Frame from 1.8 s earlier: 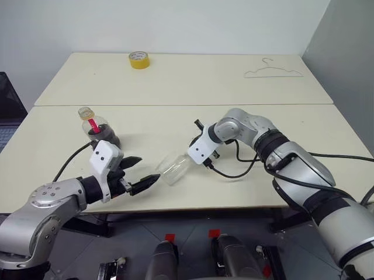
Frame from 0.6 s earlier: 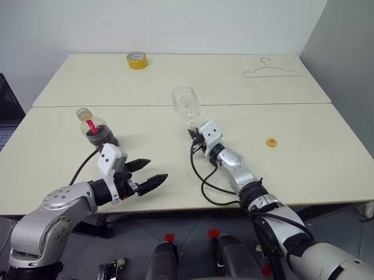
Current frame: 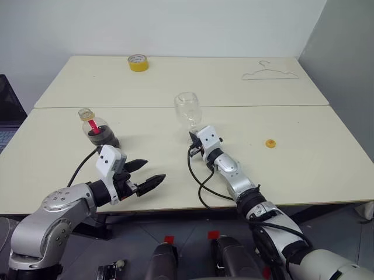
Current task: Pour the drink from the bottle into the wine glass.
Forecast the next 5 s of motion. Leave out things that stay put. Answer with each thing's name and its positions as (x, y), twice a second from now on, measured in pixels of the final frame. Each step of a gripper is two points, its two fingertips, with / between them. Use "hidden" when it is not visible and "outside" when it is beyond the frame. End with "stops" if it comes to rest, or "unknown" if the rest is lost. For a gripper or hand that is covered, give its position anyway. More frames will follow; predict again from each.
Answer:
clear wine glass: (191, 118) (200, 121) (199, 122) (200, 121) (201, 121) (201, 122) stops
left gripper: (148, 161)/(166, 174) (148, 159)/(166, 173) (147, 160)/(165, 173) (139, 144)/(158, 158) (120, 145)/(141, 156) (93, 151)/(119, 156) (79, 145)/(107, 148) (82, 140)/(110, 143) (84, 137)/(112, 140) (89, 132)/(115, 136) (93, 128)/(119, 131)
right gripper: (189, 131)/(197, 130) (186, 142)/(206, 135) (182, 145)/(209, 134) (193, 146)/(211, 132) (207, 152)/(221, 133) (214, 166)/(219, 140) (211, 162)/(214, 133) (210, 151)/(215, 122) (218, 121)/(225, 91) (219, 119)/(225, 88) (217, 122)/(222, 91)

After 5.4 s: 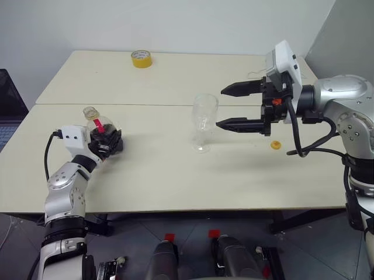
plastic bottle of dark drink: (104, 131) (105, 131) (113, 99) (145, 75) (170, 81) (178, 86) (179, 85) (180, 83) (180, 80) (179, 78) (178, 75)
left gripper: (96, 127)/(121, 130) (98, 127)/(120, 130) (106, 100)/(129, 103) (135, 79)/(157, 86) (162, 73)/(178, 89) (170, 76)/(181, 96) (172, 73)/(179, 94) (174, 71)/(177, 92) (176, 66)/(176, 88) (178, 63)/(176, 85) (181, 59)/(175, 82)
right gripper: (216, 124)/(220, 92) (215, 123)/(220, 92) (219, 120)/(224, 89) (236, 108)/(248, 83) (238, 111)/(253, 87) (236, 113)/(251, 89) (235, 113)/(250, 90) stops

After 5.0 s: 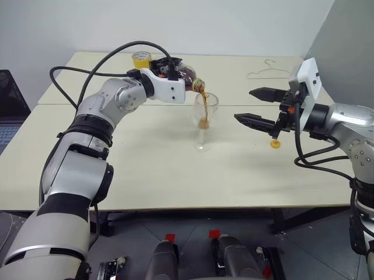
plastic bottle of dark drink: (178, 75) (178, 76) (175, 74) (161, 60) (111, 93) (103, 123) (106, 129) stops
left gripper: (181, 59)/(175, 82) (181, 60)/(174, 82) (178, 59)/(175, 82) (153, 56)/(170, 67) (104, 94)/(126, 96) (96, 120)/(117, 123) (94, 120)/(118, 124) (89, 114)/(116, 117) (84, 108)/(114, 111) (90, 105)/(118, 112) (113, 113)/(136, 124)
right gripper: (234, 115)/(249, 92) (233, 114)/(249, 91) (233, 114)/(248, 90) (231, 115)/(246, 92) (228, 112)/(242, 89) (224, 113)/(236, 90) (223, 114)/(234, 91) (222, 115)/(234, 91) (222, 115)/(233, 92) (230, 120)/(242, 98) (244, 127)/(256, 107)

